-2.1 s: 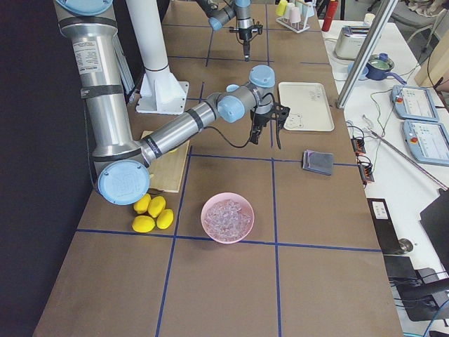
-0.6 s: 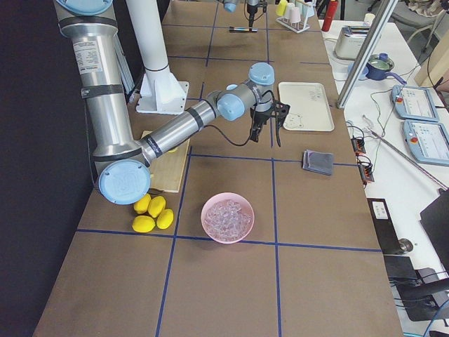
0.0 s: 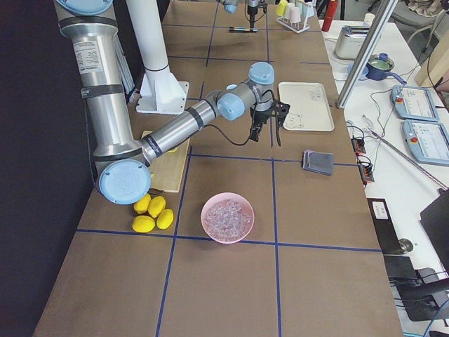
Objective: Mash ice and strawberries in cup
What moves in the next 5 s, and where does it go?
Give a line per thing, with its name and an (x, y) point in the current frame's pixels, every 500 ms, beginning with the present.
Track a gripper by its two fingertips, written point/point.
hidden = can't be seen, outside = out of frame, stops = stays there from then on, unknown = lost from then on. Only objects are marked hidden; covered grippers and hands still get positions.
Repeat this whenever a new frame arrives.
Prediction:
metal muddler with black tip: (243, 30) (243, 30) (244, 30) (245, 30) (247, 30) (253, 29) (248, 42) (242, 57) (243, 62) (243, 67) (241, 71)
robot's left gripper: (251, 24)/(250, 31) (251, 25)/(251, 31) (251, 27)/(251, 31) (252, 30)/(251, 32) (257, 30)/(257, 31) (265, 28)/(264, 28) (260, 47)/(258, 47) (253, 51)/(250, 52) (247, 56)/(243, 57) (251, 57)/(247, 59) (251, 61)/(247, 63)

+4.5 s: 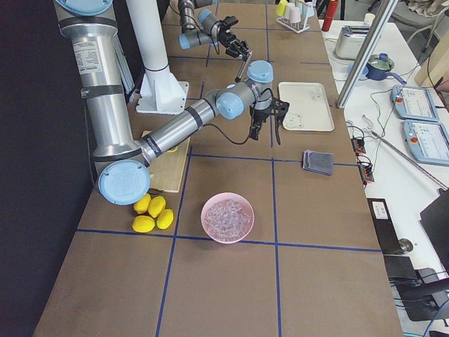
metal muddler with black tip: (243, 67) (241, 71) (239, 74) (237, 78) (236, 79) (236, 79) (240, 75) (248, 65) (257, 55) (254, 46) (249, 37)
robot's left gripper: (251, 57)/(247, 59) (251, 60)/(247, 63) (246, 66)/(242, 68) (244, 69)/(240, 72) (244, 72)/(240, 75) (244, 73)/(240, 76) (244, 63)/(240, 65) (253, 49)/(249, 52) (267, 49)/(263, 52) (270, 41)/(267, 43) (260, 29)/(259, 32)
robot's right gripper: (263, 122)/(256, 139) (263, 122)/(256, 139) (263, 123)/(256, 139) (263, 123)/(256, 140) (263, 123)/(256, 140) (263, 123)/(256, 140) (263, 123)/(256, 139) (263, 124)/(256, 141) (264, 128)/(256, 144) (268, 136)/(261, 152) (269, 137)/(262, 154)

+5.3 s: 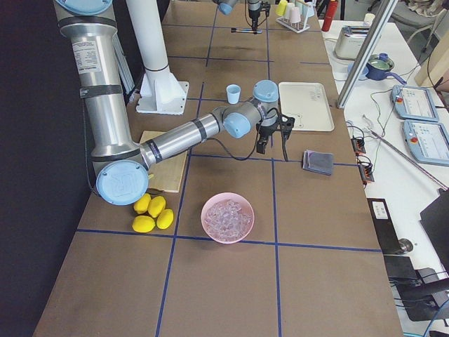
robot's left gripper: (255, 30)/(255, 33) (253, 31)/(252, 34) (253, 31)/(253, 33) (253, 29)/(253, 32) (252, 28)/(252, 31) (251, 29)/(251, 32) (251, 28)/(251, 33) (253, 26)/(253, 33) (259, 12)/(258, 17) outside outside
robot's right gripper: (269, 136)/(263, 152) (269, 135)/(263, 151) (269, 134)/(262, 151) (269, 134)/(262, 151) (269, 134)/(262, 151) (269, 134)/(263, 151) (269, 134)/(263, 151) (270, 134)/(263, 151) (276, 141)/(270, 159) (281, 169)/(278, 190) (277, 209)/(278, 234)

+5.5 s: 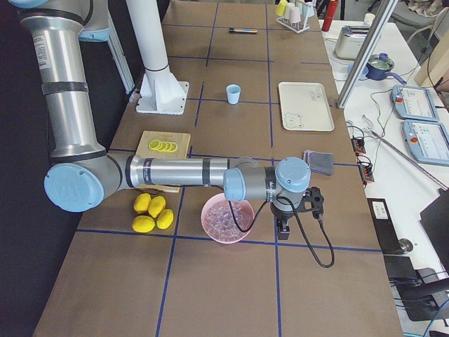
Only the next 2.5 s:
robot's right gripper: (278, 208)/(280, 233) (268, 202)/(272, 227) (262, 205)/(267, 230) (260, 207)/(265, 232) stops

